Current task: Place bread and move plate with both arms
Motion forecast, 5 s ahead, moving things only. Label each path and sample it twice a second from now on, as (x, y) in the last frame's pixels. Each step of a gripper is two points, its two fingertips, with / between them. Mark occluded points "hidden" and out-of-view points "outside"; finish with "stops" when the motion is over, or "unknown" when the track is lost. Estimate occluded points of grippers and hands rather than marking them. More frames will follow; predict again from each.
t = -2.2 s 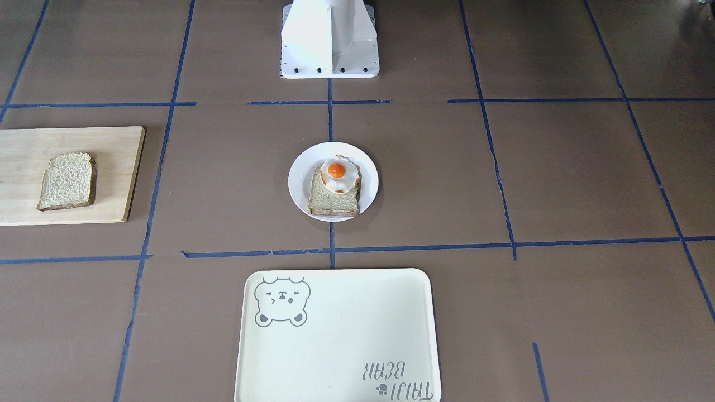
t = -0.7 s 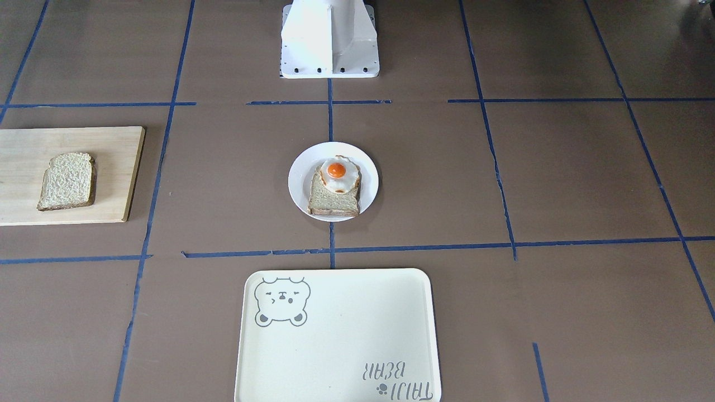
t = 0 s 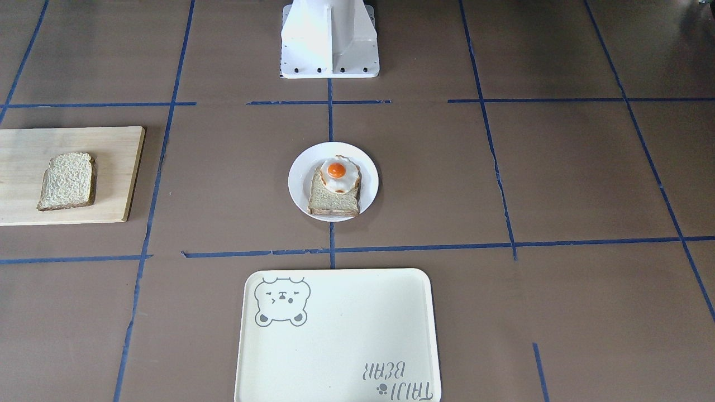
plain bread slice: (67, 181) (67, 181) (67, 181) (67, 181) (67, 181) (66, 181) (64, 181) (63, 180) (64, 177) (73, 181) (82, 185)
robot's right gripper: outside (44, 176)/(10, 177) (62, 178)/(29, 178) (59, 181)/(30, 179) (59, 182)/(37, 181) (57, 182)/(46, 182) (52, 181)/(49, 181) (51, 178)/(49, 178) (43, 173)/(41, 173) (26, 168)/(25, 168) (43, 171)/(42, 171)

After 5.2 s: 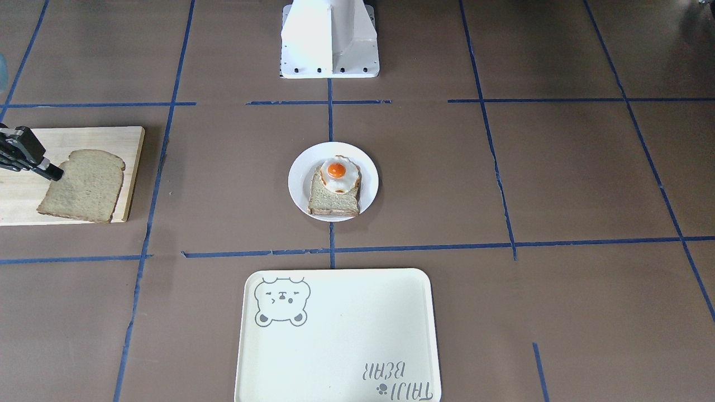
plain bread slice: (85, 186) (219, 183) (263, 181) (295, 179) (327, 177) stops
robot's left gripper: outside outside outside outside outside outside outside outside/(708, 161) (655, 181)/(628, 176) (589, 186)/(568, 182) (494, 177)/(477, 172)
robot's right gripper: (62, 177)/(61, 177) (192, 176)/(191, 176) (298, 158)/(297, 159) (319, 168)/(318, 168) (316, 167)/(314, 168) (317, 164)/(308, 167) (293, 177)/(263, 183) (236, 192)/(197, 196) (152, 199)/(101, 204) (44, 179)/outside outside

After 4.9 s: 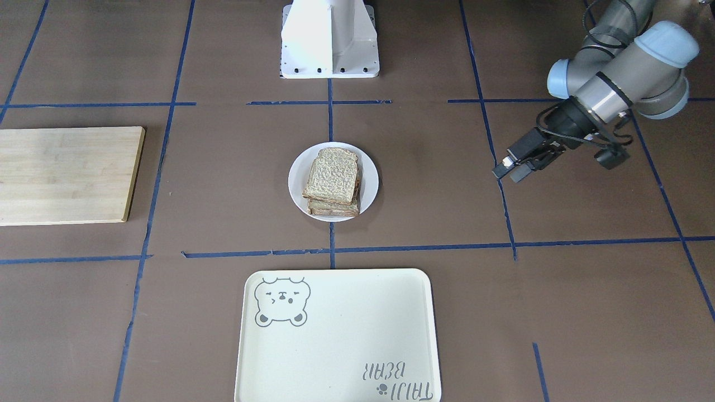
plain bread slice: (332, 175) (332, 175) (332, 175) (332, 175) (331, 176) (329, 177) (327, 178) (324, 189) (322, 208) (319, 227) (326, 265)
round white plate: (333, 181) (333, 181) (333, 181) (333, 181) (332, 181) (330, 182) (328, 183) (326, 193) (323, 211) (320, 228) (328, 265)
bread slice with fried egg: (335, 188) (335, 188) (335, 188) (335, 188) (334, 188) (332, 189) (330, 190) (329, 202) (328, 220) (327, 239) (336, 276)
robot's left gripper: (515, 180)/(498, 176) (432, 166)/(415, 161) (402, 169)/(389, 166) (386, 172)/(376, 171) (377, 171)/(366, 170) (368, 173)/(358, 172) (364, 175)/(356, 174) (359, 173)/(356, 173) (352, 167)/(351, 167) (354, 185)/(353, 185) (352, 241)/(351, 242)

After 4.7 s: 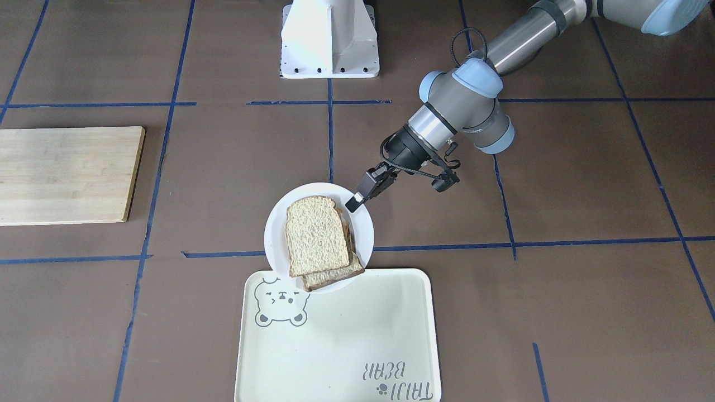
plain bread slice: (317, 236) (334, 294) (346, 334) stops
round white plate: (318, 237) (336, 292) (349, 331) stops
bread slice with fried egg: (326, 248) (346, 303) (359, 343) stops
robot's left gripper: (350, 209)/(349, 209) (362, 270)/(361, 271) (365, 295)/(364, 296) (367, 291)/(362, 296) (415, 250)/(402, 260) (502, 210)/(477, 219) (648, 181)/(609, 188) outside outside outside outside

